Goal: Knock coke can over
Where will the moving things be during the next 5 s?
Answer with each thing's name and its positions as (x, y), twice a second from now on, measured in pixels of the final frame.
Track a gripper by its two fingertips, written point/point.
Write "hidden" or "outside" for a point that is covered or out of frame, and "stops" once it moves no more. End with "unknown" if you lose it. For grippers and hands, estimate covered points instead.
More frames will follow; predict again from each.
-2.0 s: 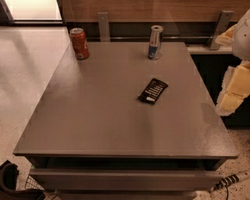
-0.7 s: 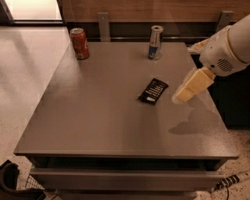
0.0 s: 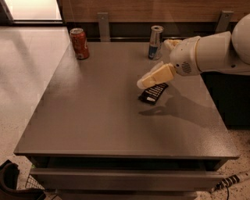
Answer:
robot gripper: (140, 84)/(166, 42) (117, 71)/(149, 35) (110, 63)/(146, 29) (107, 60)/(145, 27) (98, 60)/(135, 31) (89, 58)/(125, 34) (79, 54)/(114, 33) (75, 51)/(107, 31) (70, 50)/(101, 31) (67, 49)/(95, 31) (67, 46)/(87, 33)

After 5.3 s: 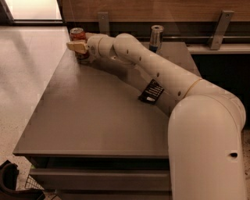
red coke can: (80, 44) (78, 44) (76, 45) (76, 44) (78, 41) (83, 39) (87, 41) (90, 44) (92, 50) (91, 54) (89, 57)
robot gripper: (68, 45)/(82, 34) (69, 43)/(80, 36) (68, 44)/(78, 37) (67, 43)/(78, 37) (69, 41)/(79, 34) (74, 40)/(83, 33) (78, 42)/(87, 35) (80, 47)/(89, 39) (83, 56)/(91, 46) (83, 61)/(91, 51) (83, 64)/(90, 53)

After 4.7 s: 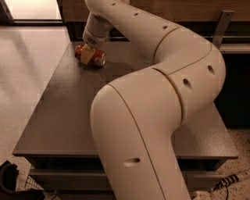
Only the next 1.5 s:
robot gripper: (84, 63)/(91, 52) (82, 64)/(89, 54) (81, 66)/(88, 55) (80, 66)/(87, 56)

